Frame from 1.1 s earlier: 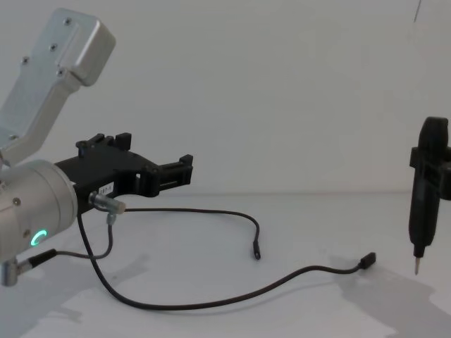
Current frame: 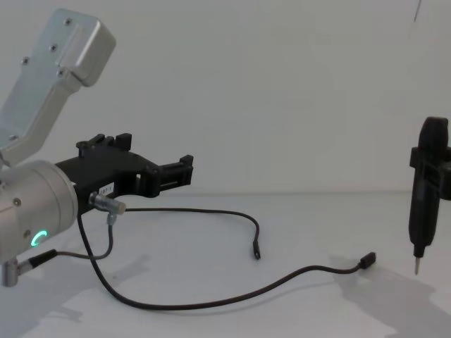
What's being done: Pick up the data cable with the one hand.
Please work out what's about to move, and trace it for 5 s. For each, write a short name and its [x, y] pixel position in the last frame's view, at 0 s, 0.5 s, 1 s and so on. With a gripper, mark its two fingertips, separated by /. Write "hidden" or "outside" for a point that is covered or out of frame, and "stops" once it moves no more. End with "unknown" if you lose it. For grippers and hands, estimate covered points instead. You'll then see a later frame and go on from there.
black data cable: [199, 270] [199, 270] [199, 270] [199, 270] [199, 270] [199, 270] [199, 270] [199, 270] [197, 263] [195, 257] [194, 251]
black test pen: [427, 189] [427, 189] [427, 189] [427, 189] [427, 189] [427, 189] [427, 189] [427, 189] [425, 168] [424, 147] [422, 127]
left gripper: [188, 171]/[125, 144] [199, 182]/[141, 151] [221, 204]/[170, 169] [262, 223]/[216, 195] [303, 241]/[262, 220] [324, 258]/[293, 243] [326, 273]/[303, 257] [316, 270]/[311, 264] [311, 258]/[307, 252] [306, 246]/[303, 240] [302, 234]/[300, 228]
right gripper: [416, 161]/[427, 155] [416, 161]/[427, 155] [416, 161]/[427, 155] [416, 161]/[427, 155] [416, 161]/[427, 155] [416, 161]/[427, 155] [416, 161]/[427, 155] [416, 161]/[427, 155] [414, 140]/[426, 135] [413, 119]/[424, 115] [412, 99]/[423, 94]

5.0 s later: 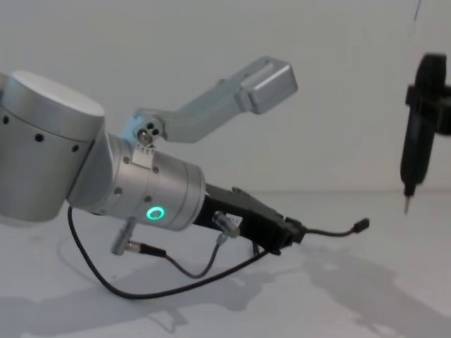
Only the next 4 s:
black data cable: [194, 251] [195, 239] [195, 228] [196, 218] stops
black test pen: [422, 127] [426, 100] [431, 72] [432, 52] [422, 57] [413, 62] [408, 63] [405, 64] [403, 66]
left gripper: [302, 234]/[300, 228] [299, 213]/[297, 207] [297, 192]/[295, 185] [295, 174]/[293, 167] stops
right gripper: [412, 99]/[423, 94] [417, 71]/[428, 69] [422, 44]/[433, 43] [425, 24]/[435, 24] [416, 29]/[427, 29] [408, 31]/[418, 31] [402, 33]/[413, 33] [399, 34]/[410, 34] [397, 35]/[408, 35]

